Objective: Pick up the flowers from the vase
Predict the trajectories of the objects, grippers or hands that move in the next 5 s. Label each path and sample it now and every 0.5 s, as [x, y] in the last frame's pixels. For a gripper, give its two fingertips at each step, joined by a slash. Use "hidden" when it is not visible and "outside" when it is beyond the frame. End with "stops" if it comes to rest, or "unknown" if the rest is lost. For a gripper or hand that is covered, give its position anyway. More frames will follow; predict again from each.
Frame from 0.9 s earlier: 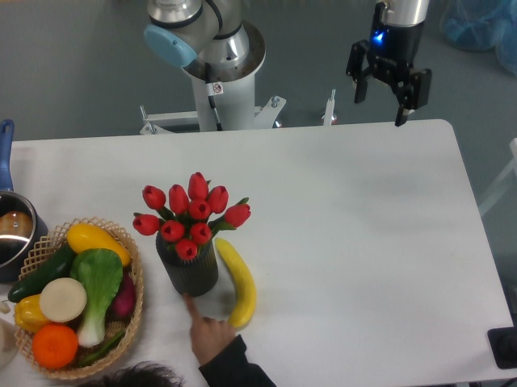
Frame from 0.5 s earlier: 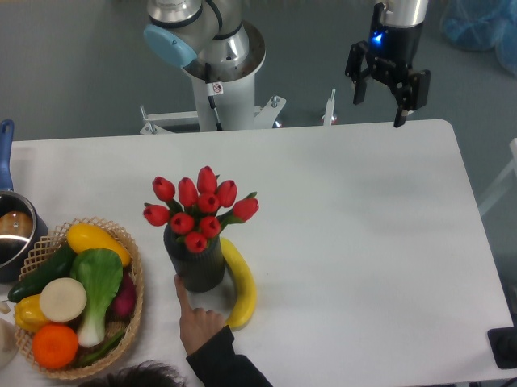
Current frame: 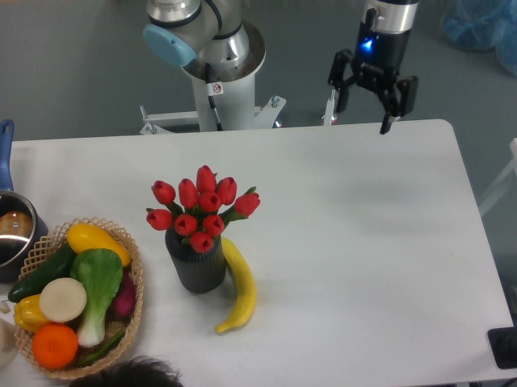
gripper: [384, 130]/[343, 111] [344, 151]/[303, 133] [310, 168]/[269, 146] [287, 182]/[248, 156] [271, 198]/[234, 170] [249, 213]/[215, 181] [240, 223]/[208, 190] [230, 232]/[199, 196] [224, 240]/[194, 204] [218, 241]/[189, 204] [214, 243]/[185, 205]

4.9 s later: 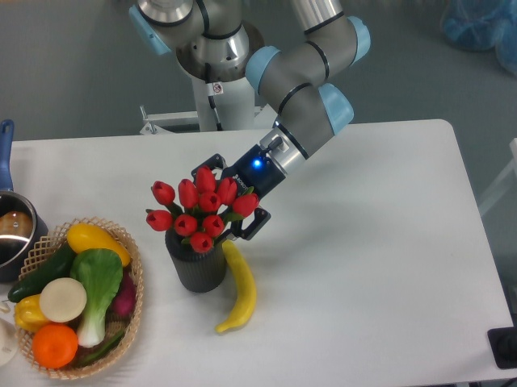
red tulip bouquet: [201, 212] [200, 213] [194, 211] [188, 208] [184, 198] [182, 179] [180, 161] [180, 131] [204, 107] [278, 105] [359, 126]
gripper: [215, 243]/[185, 205] [211, 242]/[185, 208] [204, 239]/[186, 216] [199, 235]/[183, 216] [197, 233]/[183, 214] [194, 219]/[179, 200] [195, 194]/[177, 176] [197, 168]/[177, 148] [196, 143]/[176, 124] [282, 134]/[258, 117] [375, 167]/[349, 153]

